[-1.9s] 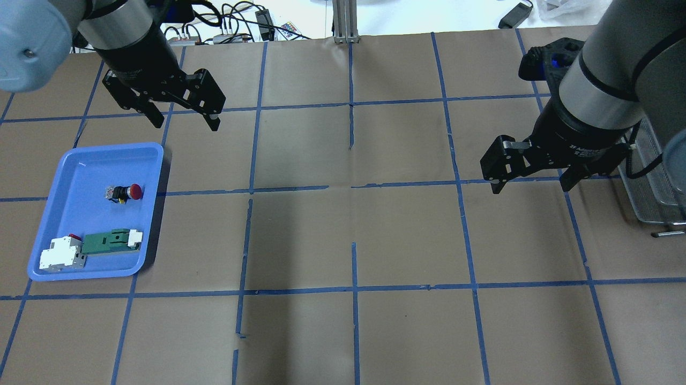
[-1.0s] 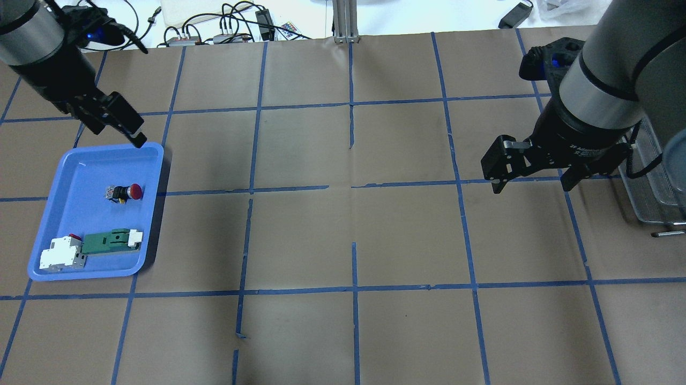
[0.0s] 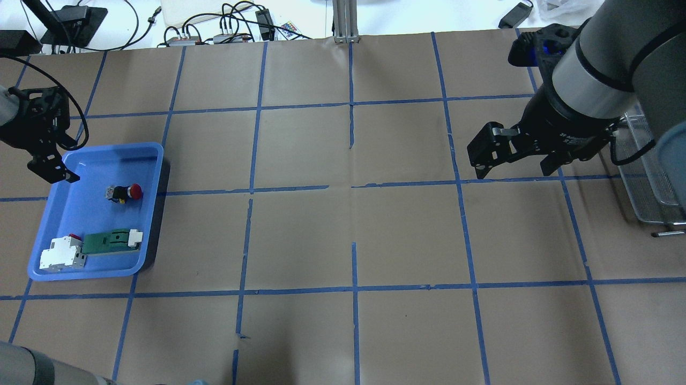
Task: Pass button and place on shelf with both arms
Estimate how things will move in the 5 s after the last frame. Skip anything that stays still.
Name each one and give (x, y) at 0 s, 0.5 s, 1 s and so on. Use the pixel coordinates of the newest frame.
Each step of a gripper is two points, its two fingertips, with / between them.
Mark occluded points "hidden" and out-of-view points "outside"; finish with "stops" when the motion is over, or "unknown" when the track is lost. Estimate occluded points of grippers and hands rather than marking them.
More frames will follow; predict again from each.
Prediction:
red push button: (123, 194) (123, 194) (123, 194) (123, 194) (132, 177) (140, 161) (197, 143) (269, 131) (345, 127) (374, 127) (393, 127)
robot's left gripper: (71, 146)/(74, 179) (103, 170)/(98, 203) (113, 177)/(107, 210) (114, 180)/(108, 208) (111, 183)/(108, 197) (124, 159)/(120, 174) (180, 135)/(174, 151) (261, 124)/(255, 141) (335, 123)/(332, 142) (374, 133)/(375, 153) (377, 130)/(380, 150)
robot's right gripper: (482, 175)/(541, 172) (448, 159)/(493, 139) (444, 137)/(473, 105) (456, 129)/(476, 92) (440, 150)/(453, 113) (432, 150)/(444, 113) (432, 151)/(444, 113) (433, 150)/(445, 111) (437, 143)/(445, 99) (439, 119)/(447, 74) (436, 129)/(444, 86)

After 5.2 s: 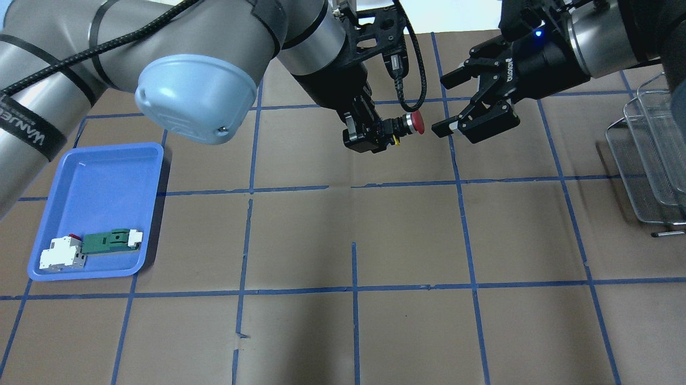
red push button: (400, 127) (400, 125) (400, 124) (400, 125) (401, 126) (399, 130) (399, 130) (400, 129) (402, 128) (446, 121) (531, 110)
robot's left gripper: (377, 129)/(380, 149) (376, 126)/(379, 146) (376, 125)/(379, 146) (376, 125)/(379, 146) (375, 128)/(378, 149) (374, 131)/(376, 153) (373, 131)/(376, 153) (368, 126)/(373, 159) (358, 111)/(364, 163) (290, 121)/(297, 172) (180, 113)/(207, 152)
robot's right gripper: (435, 130)/(442, 87) (429, 135)/(433, 86) (417, 145)/(419, 95) (410, 150)/(412, 100) (404, 155)/(406, 105) (400, 151)/(401, 114) (398, 144)/(399, 124) (400, 143)/(401, 123) (403, 142)/(404, 122) (439, 140)/(440, 121) (531, 123)/(534, 105)

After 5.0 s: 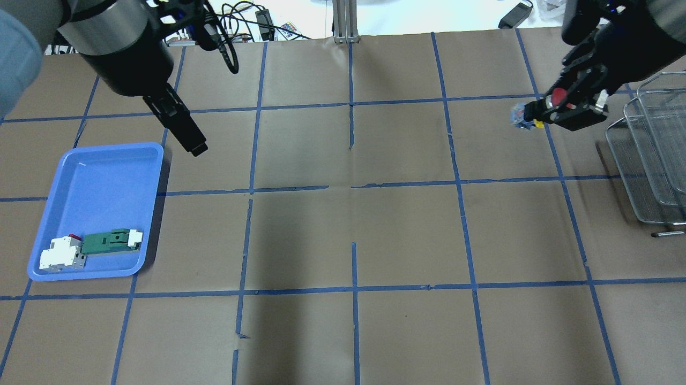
robot's left gripper: (172, 113)/(201, 151) (128, 117)/(179, 134) (126, 120)/(181, 131) (130, 119)/(186, 128) (131, 117)/(189, 117) (134, 118)/(191, 117) (136, 120)/(193, 118) (136, 120)/(193, 117) (135, 120)/(192, 118) (139, 127)/(196, 125) (138, 131)/(195, 129)
robot's right gripper: (541, 122)/(545, 104) (665, 115)/(672, 96) outside outside outside outside outside outside outside (663, 149)/outside (566, 158)/(630, 159)

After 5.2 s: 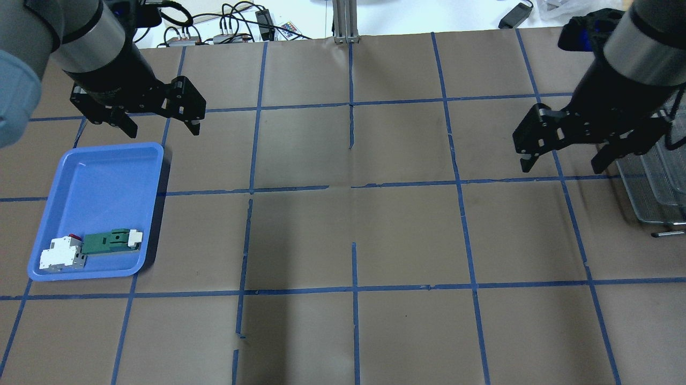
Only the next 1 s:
robot's right gripper: (531, 166)/(596, 168) (495, 190)/(558, 192) (495, 183)/(559, 185)

